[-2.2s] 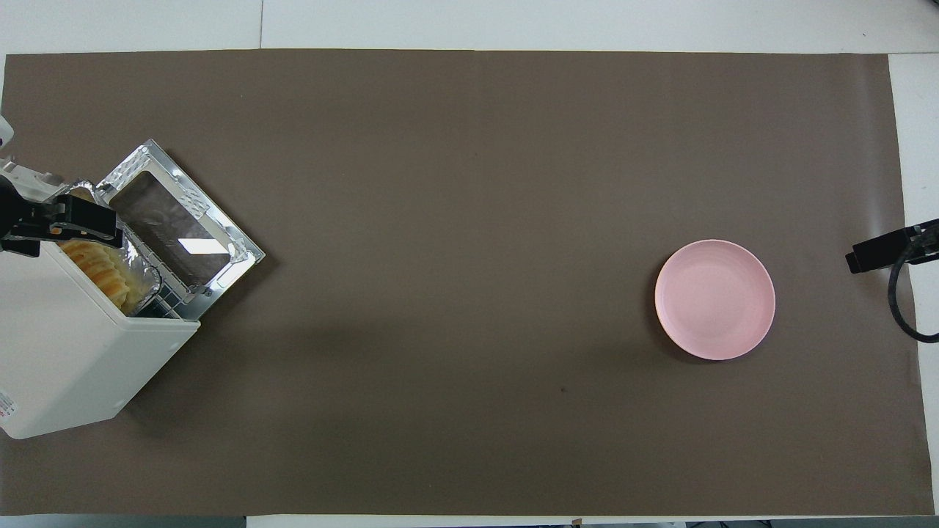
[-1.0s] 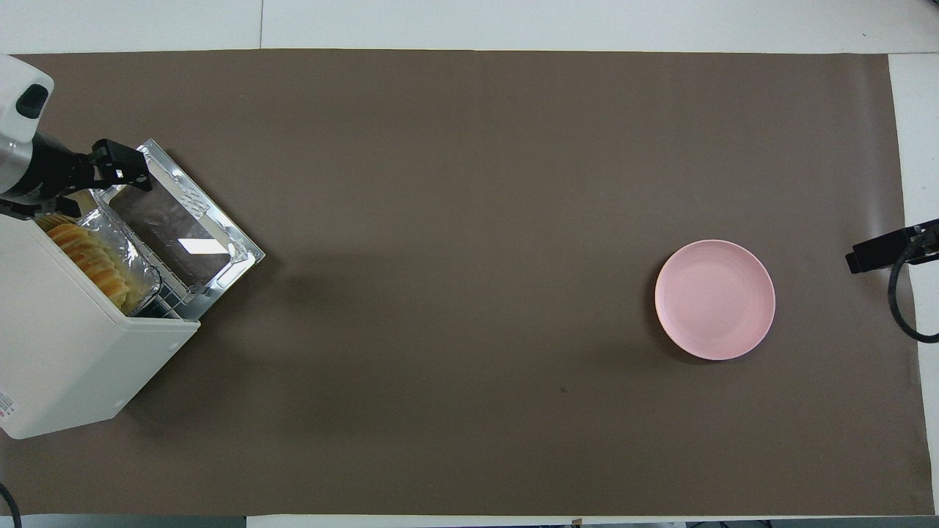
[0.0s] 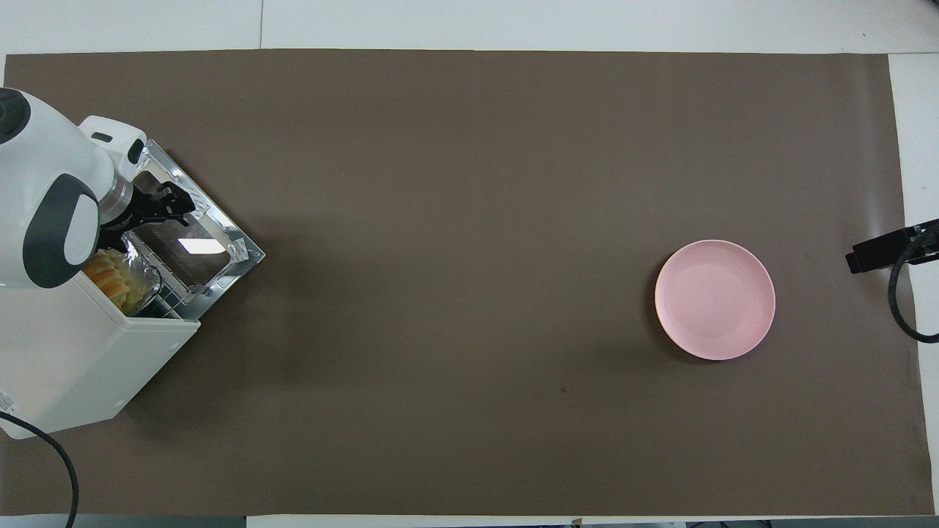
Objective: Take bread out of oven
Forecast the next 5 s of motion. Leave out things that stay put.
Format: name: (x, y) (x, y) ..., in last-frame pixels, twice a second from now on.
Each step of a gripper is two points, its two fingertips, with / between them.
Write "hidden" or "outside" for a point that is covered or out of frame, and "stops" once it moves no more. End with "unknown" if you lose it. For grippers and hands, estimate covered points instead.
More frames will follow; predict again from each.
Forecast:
aluminium foil tray: (95, 260) (109, 254) (126, 239) (346, 235) (419, 242) (422, 249) stops
golden ridged bread loaf: (89, 264) (103, 257) (119, 239) (339, 232) (411, 239) (412, 245) stops
robot's left gripper: (178, 218)/(121, 243) (172, 231)/(146, 243) (198, 198)/(198, 199) (425, 235)/(424, 235) (457, 256)/(456, 256) (458, 253)/(447, 254) (372, 158)/(313, 183) (108, 212)/(25, 235) (99, 250)/(18, 265) (102, 266)/(19, 281) (101, 273)/(18, 284)
robot's right gripper: (936, 245)/(856, 262) (936, 245)/(856, 262) (936, 245)/(856, 262) (938, 245)/(858, 262) (937, 246)/(857, 263) (936, 246)/(855, 264) (864, 234)/(783, 249) (653, 229)/(585, 231) (525, 224)/(470, 216) (504, 227)/(451, 221) (497, 238)/(451, 238)

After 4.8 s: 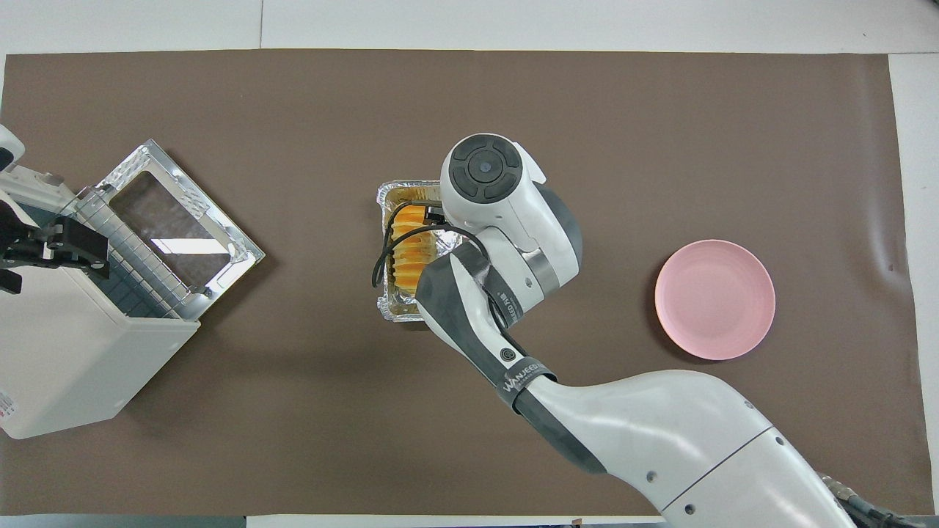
aluminium foil tray: (423, 251) (423, 251) (455, 231) (510, 188) (597, 172) (671, 160) (669, 153) stops
golden ridged bread loaf: (412, 246) (412, 246) (445, 228) (501, 185) (582, 172) (651, 160) stops
robot's left gripper: (100, 272)/(16, 284) (118, 271)/(37, 281) stops
robot's right gripper: (498, 233)/(446, 231) (487, 242)/(459, 243) (471, 240)/(470, 240) (555, 177)/(555, 177) (683, 148)/(682, 148) (703, 144)/(703, 144) (709, 135)/(702, 136) (722, 138)/(673, 149) (697, 140)/(645, 152) (688, 151)/(639, 161) (674, 153)/(660, 156)

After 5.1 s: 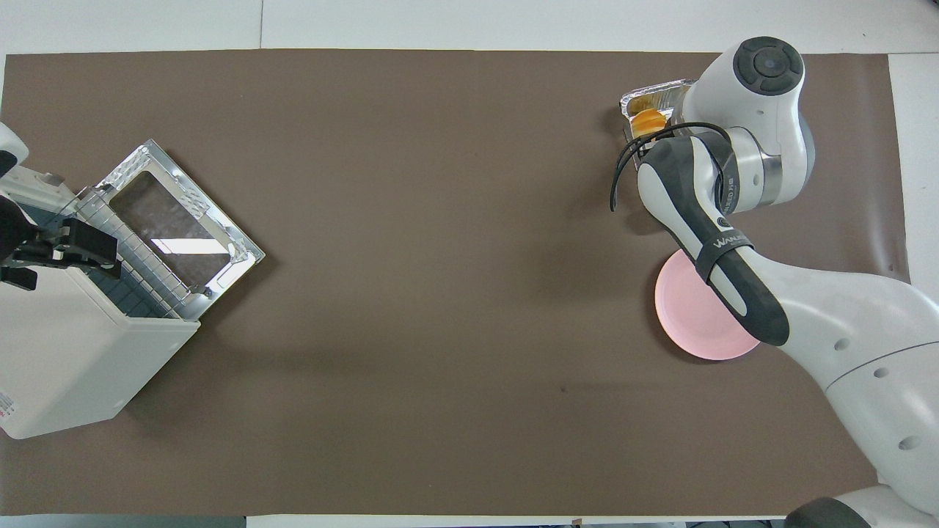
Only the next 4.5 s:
golden ridged bread loaf: (656, 153) (678, 151) (707, 202) (704, 272) (704, 288) (703, 293) stops
robot's right gripper: (674, 154)/(665, 155) (690, 154)/(685, 155) (719, 207)/(714, 207) (712, 277)/(707, 277) (712, 297)/(707, 297) (724, 296)/(697, 299) (767, 272)/(708, 282) (848, 244)/(775, 260) (919, 261)/(837, 280) (913, 254)/(833, 272)

